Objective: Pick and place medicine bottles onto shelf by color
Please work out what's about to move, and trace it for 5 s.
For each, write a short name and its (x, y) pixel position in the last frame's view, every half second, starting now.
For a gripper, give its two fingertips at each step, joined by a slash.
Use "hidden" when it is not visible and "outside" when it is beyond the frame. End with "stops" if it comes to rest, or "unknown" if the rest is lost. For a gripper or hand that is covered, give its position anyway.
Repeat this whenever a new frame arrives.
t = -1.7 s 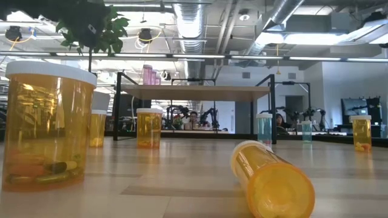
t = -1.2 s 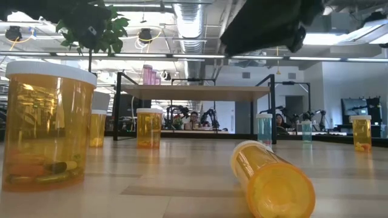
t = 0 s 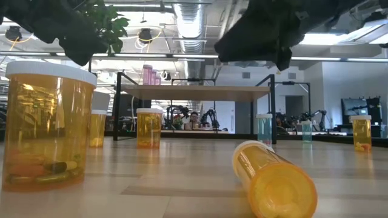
small amber pill bottle: (96, 128) (96, 128) (96, 128) (96, 128) (96, 128) (96, 128) (96, 128) (96, 128) (96, 128) (97, 127) (100, 118)
robot's left gripper: (107, 57)/(96, 47) (107, 55)/(96, 44) (102, 66)/(91, 56) (95, 100)/(86, 97) (98, 113)/(85, 113) (99, 122)/(87, 121) (100, 122)/(88, 121) (102, 132)/(91, 133) (105, 141)/(94, 144) (105, 143)/(96, 145) (107, 138)/(103, 138)
robot's right gripper: (215, 51)/(220, 61) (216, 53)/(221, 62) (220, 60)/(225, 68) (217, 56)/(222, 64) stops

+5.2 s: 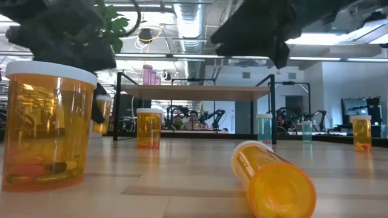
small amber pill bottle: (102, 114) (105, 59) (107, 47) (106, 39) (106, 36) (106, 36) (106, 38) (108, 42) (131, 33) (158, 41) (176, 63)
robot's left gripper: (106, 126)/(104, 126) (113, 79)/(108, 74) (115, 67)/(109, 61) (114, 57)/(107, 50) (115, 57)/(109, 51) (115, 57)/(109, 51) (115, 59)/(108, 52) (114, 72)/(101, 60) (107, 63)/(96, 54) (94, 55)/(81, 42) (96, 51)/(82, 37)
robot's right gripper: (208, 41)/(215, 54) outside/(187, 26) outside/(139, 12) (91, 7)/(116, 35) (92, 10)/(113, 35) (98, 17)/(109, 30) (97, 17)/(108, 30) (99, 22)/(110, 34) (129, 10)/(137, 19) (156, 34)/(161, 40) (176, 55)/(181, 59)

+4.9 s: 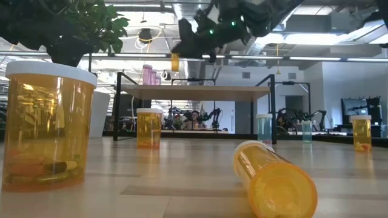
small amber pill bottle: (175, 61) (177, 69) (180, 78) stops
robot's left gripper: (95, 54)/(81, 40) (96, 50)/(82, 37) (96, 51)/(82, 37) (96, 51)/(82, 37) (95, 51)/(82, 36) (92, 45)/(77, 28) (83, 11)/outside (86, 9)/outside (86, 14)/outside (91, 17)/outside (91, 17)/outside
robot's right gripper: (173, 52)/(178, 55) (176, 68)/(181, 71) (177, 75)/(182, 78) (174, 75)/(180, 79) (178, 69)/(186, 75) (227, 43)/(232, 51) (251, 15)/(251, 32) (311, 47)/(314, 53) (346, 62)/(350, 68) (349, 82)/(356, 88) (349, 98)/(357, 99)

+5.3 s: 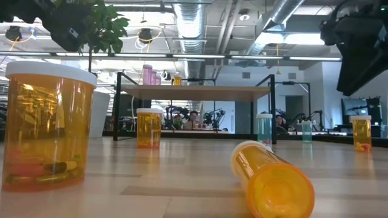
small amber pill bottle: (362, 133) (362, 133) (362, 133) (374, 140) (384, 145) (383, 145) (385, 145) (384, 145) (332, 104) (268, 53) (207, 7)
robot's right gripper: (339, 91)/(346, 95) (349, 108)/(356, 111) (350, 110)/(358, 113) (353, 116)/(360, 118) (363, 119)/(366, 121) outside/(378, 126) outside outside (380, 134)/(372, 131) (277, 64)/(276, 67) (205, 1)/(206, 7)

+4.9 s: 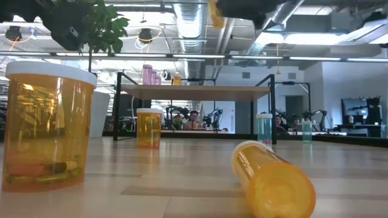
small amber pill bottle: (216, 12) (184, 28) (170, 51) (174, 59) (178, 67) (177, 69) (177, 68) (176, 64) (175, 60) (171, 63) (171, 70)
robot's left gripper: (91, 15)/outside (86, 3)/outside (85, 8)/outside (85, 10)/outside (87, 11)/outside (87, 10)/outside stops
robot's right gripper: (214, 4)/(215, 11) (183, 27)/(186, 31) (170, 48)/(174, 51) (173, 62)/(177, 64) (178, 68)/(182, 70) (177, 65)/(180, 67) (177, 65)/(181, 67) (174, 59)/(178, 62) (176, 61)/(180, 64) (173, 56)/(178, 59) (168, 69)/(173, 71)

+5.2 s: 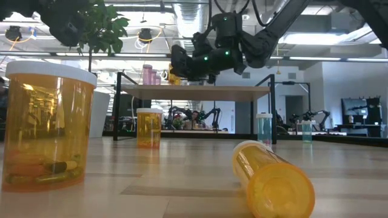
amber bottle with white cap: (273, 180) (273, 180) (273, 180) (273, 180) (273, 180) (273, 180) (273, 180) (273, 180) (273, 180) (269, 176) (261, 169)
robot's left gripper: (87, 8)/outside (87, 8)/outside (87, 8)/outside (87, 8)/outside (86, 8)/outside (86, 8)/outside (85, 6)/outside (91, 7)/outside (92, 16)/outside (90, 15)/outside (89, 14)/outside
robot's right gripper: (171, 70)/(175, 72) (173, 79)/(177, 81) (173, 81)/(178, 82) (170, 83)/(180, 85) (171, 77)/(181, 80) (180, 60)/(190, 63) (195, 17)/(202, 29) outside/(240, 20) outside/(295, 29) (297, 111)/(356, 163) (281, 185)/(339, 211)

